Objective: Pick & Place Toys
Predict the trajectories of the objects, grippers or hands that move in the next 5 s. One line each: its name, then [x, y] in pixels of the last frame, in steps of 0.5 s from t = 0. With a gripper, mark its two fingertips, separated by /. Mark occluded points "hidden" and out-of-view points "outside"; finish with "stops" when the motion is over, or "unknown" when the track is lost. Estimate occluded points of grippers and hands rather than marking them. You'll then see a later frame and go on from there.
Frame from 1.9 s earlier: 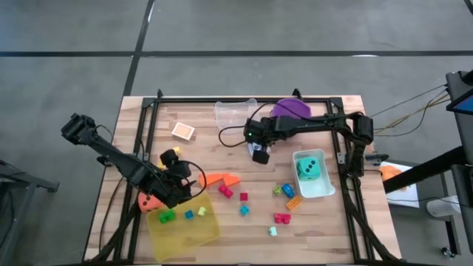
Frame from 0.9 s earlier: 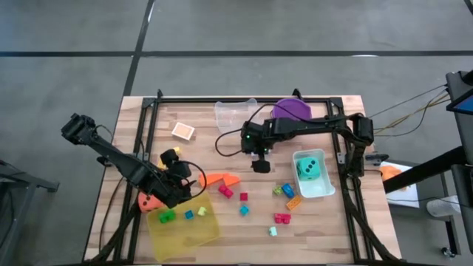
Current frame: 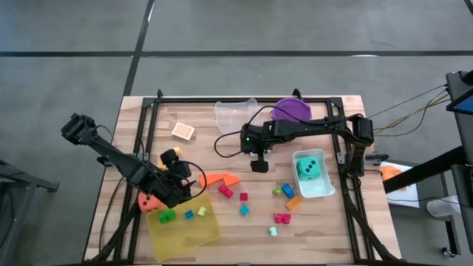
blue and white card box: [259, 149] [259, 149] [259, 149] [260, 149] [260, 149] [261, 150] [260, 153] [254, 147] [246, 122] [245, 115] [246, 116]
robot's right gripper: [251, 165]/[250, 148] [252, 160]/[249, 143] [255, 155]/[253, 138] [255, 156]/[254, 139] [256, 161]/[256, 145] [256, 160]/[256, 148] [253, 163]/[254, 150] [247, 156]/[247, 143] [237, 129]/[240, 117] [238, 123]/[240, 112] [235, 117]/[239, 106]

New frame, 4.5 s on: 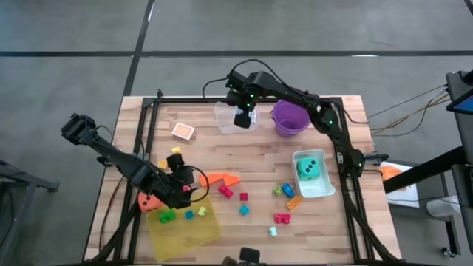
blue and white card box: [245, 115] [246, 116] [247, 117] [248, 118] [247, 123] [247, 128] [246, 132] [246, 133] [247, 137] stops
clear plastic container: [236, 116] [237, 116] [237, 117] [237, 117] [238, 121] [239, 125] [239, 128] [240, 129] [240, 132] stops
robot's right gripper: [237, 123]/[240, 112] [235, 116]/[239, 105] [235, 117]/[240, 106] [239, 125]/[243, 115] [238, 135]/[241, 124] [239, 134]/[243, 123] [238, 138]/[242, 128] [239, 141]/[242, 130] [240, 144]/[244, 133] stops

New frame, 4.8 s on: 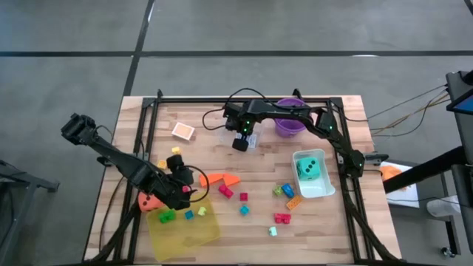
robot's right gripper: [238, 147]/[242, 134] [239, 147]/[243, 134] [236, 144]/[240, 130] [236, 144]/[241, 128] [243, 181]/[247, 164] [268, 200]/[273, 183] [275, 201]/[284, 186] [284, 200]/[294, 186] [284, 199]/[290, 189] [285, 195]/[288, 191] [282, 196]/[285, 191]

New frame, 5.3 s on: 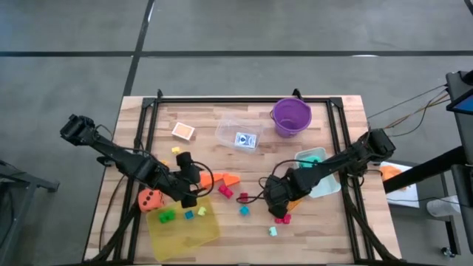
long blue toy brick: hidden [249, 197] [234, 196] [231, 197] [228, 199] [226, 201] [226, 202] [223, 203] [213, 202] [194, 211] [182, 214]
robot's left gripper: [205, 170]/[207, 188] [222, 185]/[217, 204] [224, 192]/[219, 207] [224, 198]/[220, 210] [224, 203]/[219, 214] [228, 205]/[224, 213] [225, 209]/[225, 210] [225, 208]/[225, 209] [213, 207]/[213, 207] [196, 213]/[196, 214] [179, 220]/[179, 220]
robot's right gripper: [278, 199]/[281, 194] [251, 204]/[252, 198] [236, 205]/[236, 198] [232, 205]/[232, 199] [229, 206]/[229, 199] [227, 207]/[227, 201] [227, 210]/[226, 204] [227, 215]/[225, 199] [230, 206]/[232, 189] [238, 207]/[241, 191] [241, 200]/[246, 185]

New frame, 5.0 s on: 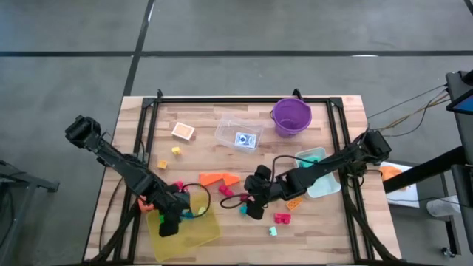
robot's left gripper: [179, 220]/[179, 220] [172, 228]/[172, 228] [165, 234]/[165, 234] [167, 235]/[167, 235] [165, 233]/[165, 233] [165, 233]/[165, 233] [167, 233]/[167, 234] [169, 232]/[169, 233] stops

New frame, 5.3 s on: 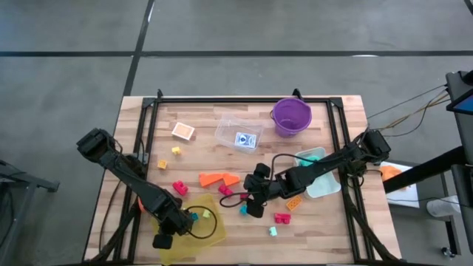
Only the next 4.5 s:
robot's left gripper: [171, 231]/[170, 234] [173, 229]/[170, 238] [174, 231]/[171, 240] [170, 227]/[168, 235] [161, 228]/[161, 228] [171, 231]/[171, 231] [178, 224]/[178, 224] [183, 223]/[183, 223] [186, 215]/[186, 215] [182, 191]/[182, 195]

